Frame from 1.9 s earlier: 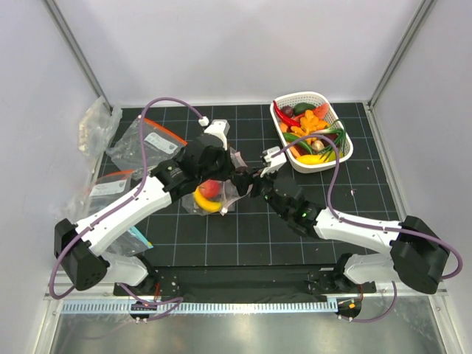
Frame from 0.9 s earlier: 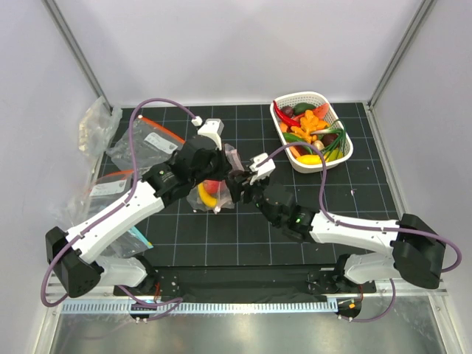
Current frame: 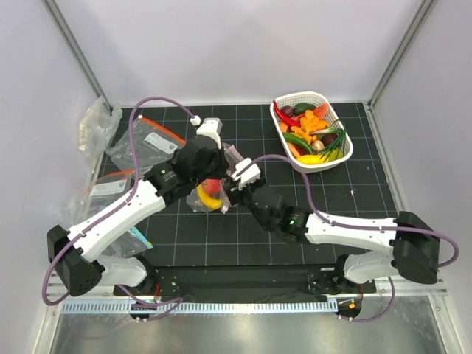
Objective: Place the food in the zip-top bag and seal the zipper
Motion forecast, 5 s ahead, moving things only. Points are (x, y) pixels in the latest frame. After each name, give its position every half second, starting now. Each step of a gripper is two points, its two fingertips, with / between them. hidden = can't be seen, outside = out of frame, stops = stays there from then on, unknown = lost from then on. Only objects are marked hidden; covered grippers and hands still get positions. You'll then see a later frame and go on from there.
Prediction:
clear zip-top bag with pink zipper: (215, 181) (210, 178) (211, 178) (210, 177) (216, 176) (227, 169) (210, 171) (213, 189) stops
yellow banana: (207, 199) (201, 195) (201, 195) (198, 194) (204, 195) (218, 189) (200, 193) (205, 205) (204, 208) stops
red apple: (212, 186) (206, 184) (206, 183) (202, 182) (205, 179) hidden hidden hidden hidden hidden hidden
dark purple round fruit: (232, 181) (222, 179) (224, 180) (221, 179) (224, 178) (231, 175) hidden (211, 195) (211, 197) stops
robot's left gripper: (227, 164)/(227, 164) (222, 162)/(222, 162) (220, 162)/(220, 162) (214, 160)/(214, 160) (209, 159)/(209, 159) (210, 158)/(210, 158) (179, 151)/(179, 151) (208, 157)/(208, 157) (220, 164)/(220, 164) stops
robot's right gripper: (226, 181)/(243, 170) (215, 187)/(237, 169) (218, 180)/(242, 164) (227, 173)/(244, 168) (242, 171)/(242, 171) (250, 158)/(266, 156) (247, 156)/(271, 151) (244, 163)/(267, 158) (303, 137)/(324, 149) (321, 134)/(338, 151) (332, 144)/(332, 144)

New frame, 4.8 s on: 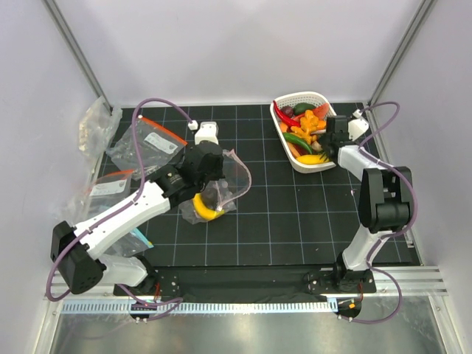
green onion: (330, 138) (318, 117) (294, 117) (273, 146) (252, 174) (239, 187) (240, 189) (242, 190) stops
robot's left gripper: (219, 164)/(219, 164) (217, 164)/(217, 164) (213, 161)/(213, 161) (213, 161)/(213, 161) (220, 163)/(220, 163) (224, 166)/(224, 166) (230, 171)/(230, 171) (241, 176)/(241, 176) (244, 178)/(244, 178) stops
robot's right gripper: (325, 141)/(334, 150) (332, 122)/(333, 122) (306, 128)/(306, 129) (292, 158)/(293, 158) (273, 177)/(274, 177) (258, 187)/(258, 186) (256, 186)/(256, 186) (253, 188)/(253, 188) (252, 185)/(252, 185) stops

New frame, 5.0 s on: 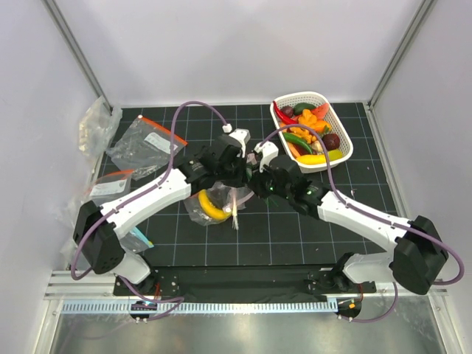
clear zip-top bag with pink zipper: (221, 192) (213, 190) (211, 188) (211, 187) (212, 188) (217, 188) (223, 187) (229, 188) (232, 190) (227, 188) (226, 186)
yellow banana: (211, 209) (205, 208) (203, 207) (202, 207) (204, 206) (208, 206) (215, 207) (222, 209) (227, 211) (223, 210) (221, 207)
red apple: (195, 189) (187, 190) (184, 191) (183, 191) (185, 191) (190, 189) (197, 188) (204, 188) (209, 189) (203, 189) (200, 189)
dark purple round fruit: (218, 198) (212, 197) (210, 197) (209, 197) (212, 197) (216, 197) (223, 197) (230, 199) (234, 201) (231, 200) (229, 199)
green onion: (244, 188) (238, 188) (236, 187) (236, 186) (238, 186) (241, 187) (243, 187) (246, 188) (248, 189) (243, 181) (241, 179)
robot's left gripper: (247, 180)/(247, 180) (241, 176)/(241, 176) (231, 171)/(231, 171) (228, 169)/(228, 169) (229, 170)/(229, 170) (236, 172)/(236, 172) (241, 174)/(241, 174) (262, 172)/(262, 172) (252, 178)/(252, 178) (240, 172)/(240, 172) (238, 167)/(238, 167)
robot's right gripper: (248, 185)/(250, 184) (240, 185)/(258, 176) (247, 177)/(268, 170) (253, 177)/(277, 174) (251, 177)/(272, 176) (257, 174)/(260, 174) (256, 173)/(257, 173) (254, 174)/(255, 173) (245, 179)/(257, 175) (243, 179)/(254, 175) (251, 174)/(265, 170)

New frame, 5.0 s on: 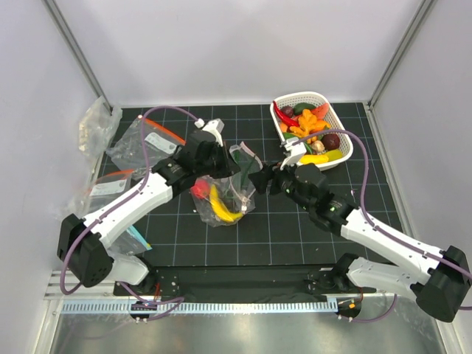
clear zip-top bag with pink zipper: (226, 186) (221, 184) (218, 183) (218, 183) (216, 183) (224, 180) (231, 177) (233, 176) (247, 171) (208, 157) (236, 165)
yellow banana: (221, 207) (217, 206) (215, 206) (214, 206) (212, 203) (220, 199) (225, 196) (224, 194) (252, 197) (180, 173) (235, 190)
red apple: (201, 189) (196, 189) (192, 189) (192, 189) (192, 185) (207, 178) (214, 175) (212, 174) (245, 176) hidden hidden
dark purple round fruit: (229, 199) (226, 198) (223, 197) (223, 197) (219, 194) (228, 191) (233, 190) (233, 189) (252, 191) hidden hidden
green onion: (241, 179) (236, 177) (233, 177) (232, 177) (230, 177) (234, 174) (237, 173) (237, 175) (251, 182) (198, 167) (236, 183)
robot's left gripper: (239, 168)/(239, 168) (234, 165)/(234, 165) (229, 164)/(230, 164) (229, 165)/(229, 165) (234, 168)/(234, 168) (239, 160)/(239, 160) (231, 163)/(232, 163) (232, 163)/(232, 162) (272, 170)/(272, 170) (213, 146)/(213, 146) (249, 164)/(249, 164)
robot's right gripper: (250, 175)/(265, 170) (246, 182)/(257, 176) (233, 197)/(242, 187) (238, 190)/(239, 190) (236, 187)/(236, 187) (230, 189)/(241, 182) (252, 176)/(265, 171) (259, 175)/(259, 175) (293, 124)/(293, 124) (261, 146)/(261, 146) (278, 137)/(278, 137)

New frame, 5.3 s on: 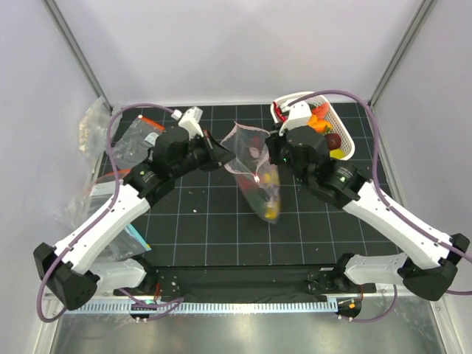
clear zip-top bag with pink zipper: (254, 170) (215, 172) (216, 190) (219, 192) (219, 192) (220, 192) (220, 192) (220, 193) (222, 194) stops
yellow banana: (271, 201) (201, 189) (201, 215) stops
red apple: (249, 185) hidden (183, 198) (184, 198) (184, 198) (185, 198) (186, 198) (186, 198) (187, 198) (189, 196) (189, 195)
dark purple round fruit: (263, 194) (208, 183) (211, 205) stops
green onion: (262, 192) (208, 190) (209, 213) stops
yellow oblong vegetable: hidden (315, 159) (314, 159) (313, 159) (313, 159) (313, 160) (313, 161) (320, 159) (307, 161) (277, 163) (253, 175)
white basket of toy food: (313, 132) (313, 132) (313, 132) (312, 133) (312, 133) (312, 134) (311, 137) (311, 141) stops
robot's left gripper: (234, 154)/(234, 154) (207, 148)/(207, 148) (224, 159)/(224, 159) (229, 164)/(229, 164) (230, 164)/(230, 164) (233, 167)/(233, 167) (233, 167)/(233, 167) (235, 168)/(235, 168) (238, 171)/(238, 171) (244, 175)/(244, 175) (243, 173)/(243, 173)
robot's right gripper: (268, 140)/(268, 140) (244, 156)/(262, 150) (269, 159)/(293, 155) (308, 143)/(331, 156) (313, 137)/(330, 157) (314, 140)/(325, 159) (316, 151)/(322, 161) (332, 147)/(338, 158) (315, 146)/(323, 154) (274, 147)/(284, 147) (247, 161)/(258, 158)

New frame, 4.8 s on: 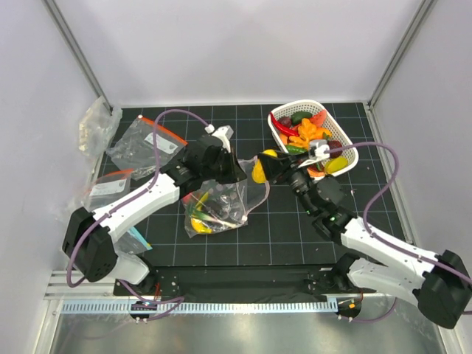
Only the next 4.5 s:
clear zip-top bag with pink zipper: (225, 198) (221, 195) (216, 192) stops
yellow oblong vegetable: (263, 166) (233, 194) (222, 197) stops
white basket of toy food: (313, 141) (313, 141) (313, 141) (313, 141) (313, 142) (313, 142) (312, 145) (308, 148) (304, 152) (304, 152)
robot's left gripper: (245, 175)/(245, 175) (235, 168)/(235, 168) (223, 166)/(223, 166) (217, 162)/(218, 162) stops
robot's right gripper: (260, 153)/(270, 151) (237, 167)/(256, 159) (250, 159)/(268, 155) (297, 140)/(319, 149) (304, 149)/(325, 164) (305, 149)/(323, 165) (286, 155)/(302, 172) (280, 154)/(300, 166) (289, 144)/(313, 149) (285, 161)/(309, 162)

